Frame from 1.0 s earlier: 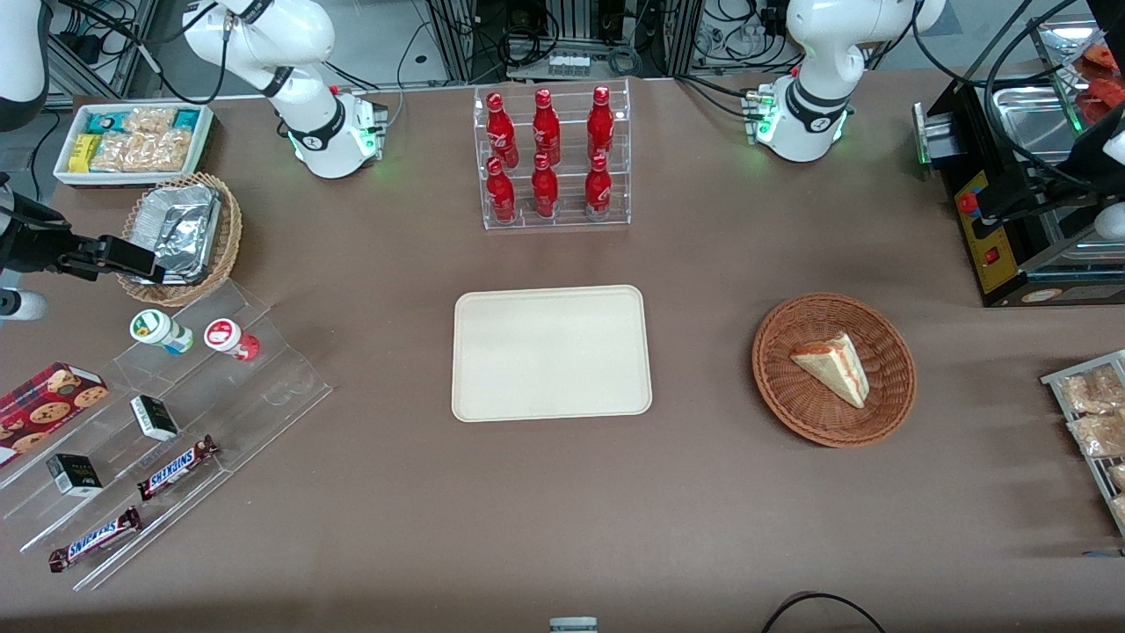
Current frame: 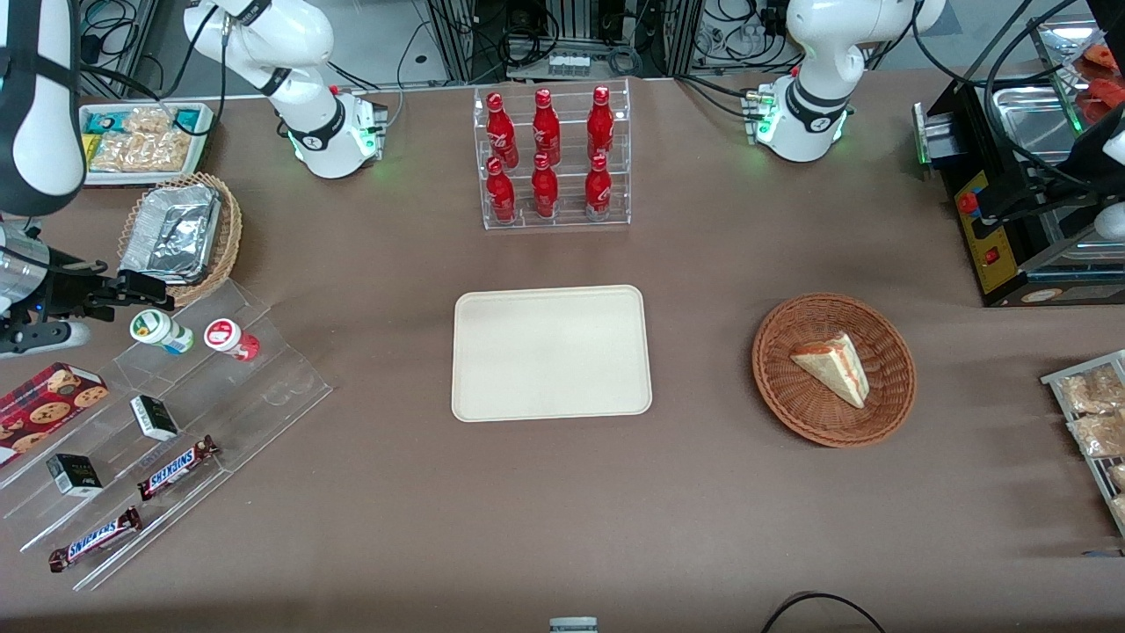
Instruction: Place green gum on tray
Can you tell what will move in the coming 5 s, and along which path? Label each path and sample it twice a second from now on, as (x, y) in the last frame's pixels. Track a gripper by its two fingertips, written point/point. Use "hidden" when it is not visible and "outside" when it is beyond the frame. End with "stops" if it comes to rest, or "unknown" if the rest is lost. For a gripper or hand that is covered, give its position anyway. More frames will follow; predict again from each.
green gum canister: (160, 331) (160, 331) (160, 331) (160, 331) (160, 331) (183, 326) (207, 321) (310, 310) hidden hidden hidden
gripper: (114, 314)/(170, 305) (116, 333)/(168, 305) (113, 341)/(161, 306) (121, 345)/(169, 311) (128, 345)/(172, 314) (139, 342)/(168, 321) (158, 331)/(189, 309) (279, 314)/(312, 297) (409, 301)/(443, 293) (501, 317)/(533, 315) (538, 316)/(567, 314)

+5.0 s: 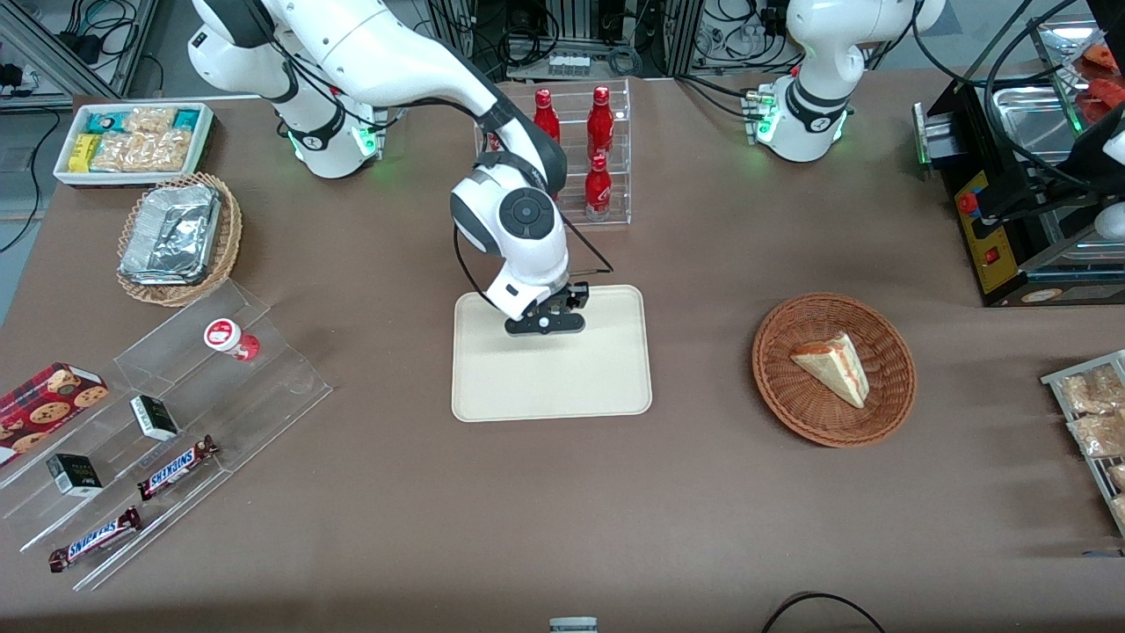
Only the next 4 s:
gripper: (537, 317)/(566, 315) (538, 323)/(567, 322) (534, 330)/(562, 329) (533, 335)/(566, 334) (509, 337)/(558, 337) (448, 305)/(504, 306) (318, 280)/(379, 274) (192, 274)/(252, 263) (130, 262)/(192, 254)

